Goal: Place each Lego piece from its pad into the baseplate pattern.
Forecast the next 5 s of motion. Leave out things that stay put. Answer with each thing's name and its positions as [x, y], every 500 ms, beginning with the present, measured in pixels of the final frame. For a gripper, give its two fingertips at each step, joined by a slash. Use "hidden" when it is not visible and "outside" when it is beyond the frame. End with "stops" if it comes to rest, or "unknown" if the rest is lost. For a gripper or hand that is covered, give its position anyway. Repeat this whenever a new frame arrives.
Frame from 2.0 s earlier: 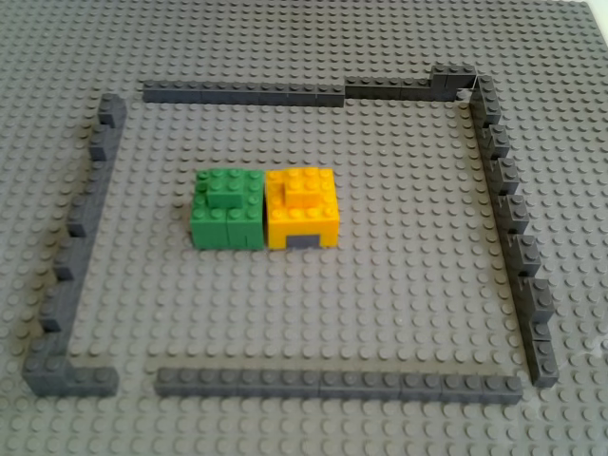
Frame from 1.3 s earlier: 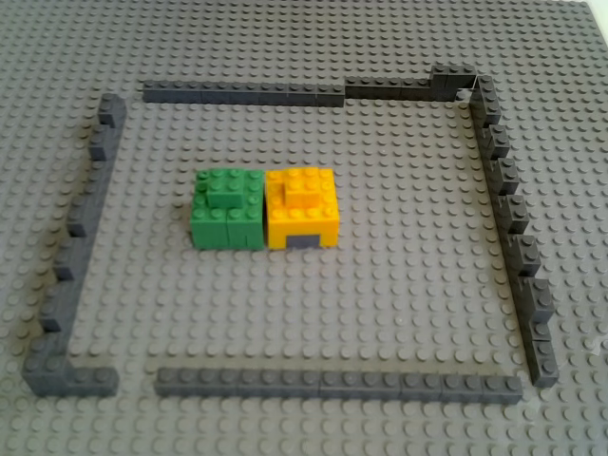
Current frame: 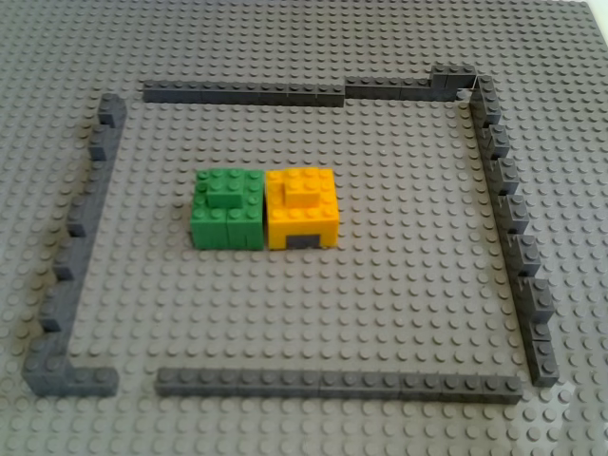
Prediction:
red Lego block: hidden hidden hidden hidden hidden hidden hidden hidden [4, 247] [55, 172] [80, 152]
black Lego block: hidden hidden hidden hidden hidden hidden hidden [604, 198] [546, 164] [450, 181] [402, 192]
left gripper: outside outside outside outside outside outside outside outside [0, 209]/[0, 219] [24, 140]/[67, 149] [41, 124]/[99, 132]
right gripper: outside outside outside outside outside outside outside outside [536, 143]/[593, 137] [435, 162]/[486, 161] [387, 173]/[434, 176]

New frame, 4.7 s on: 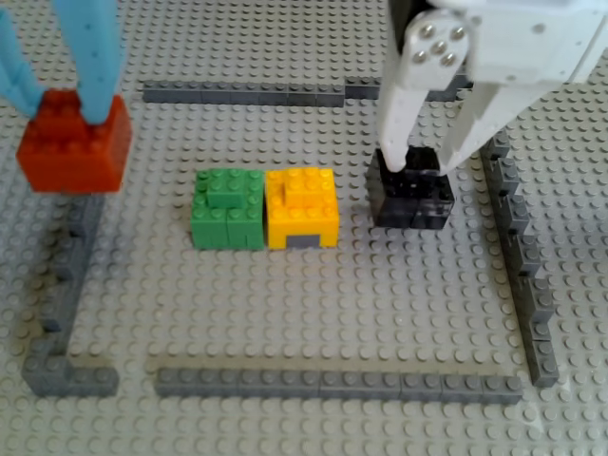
red Lego block: [75, 142] [83, 158] [91, 175] [111, 177] [125, 177] [132, 186] [137, 196] [141, 200] [145, 205] [143, 206] [139, 204]
black Lego block: [411, 188] [396, 195] [381, 202] [386, 207] [385, 204] [372, 198] stops
left gripper: [34, 113]/[94, 121] [45, 132]/[103, 140] [57, 150]/[112, 159] [79, 152]/[134, 161] [96, 152]/[149, 161] [105, 162]/[158, 173] [112, 172]/[166, 183] [115, 175]/[171, 188] [118, 179]/[177, 192] [107, 184]/[174, 201] [90, 189]/[167, 210]
right gripper: [395, 169]/[443, 171] [381, 176]/[428, 179] [367, 183]/[412, 187] [371, 188]/[417, 192] [371, 185]/[416, 190] [351, 177]/[401, 184] [339, 178]/[398, 186] outside outside outside outside

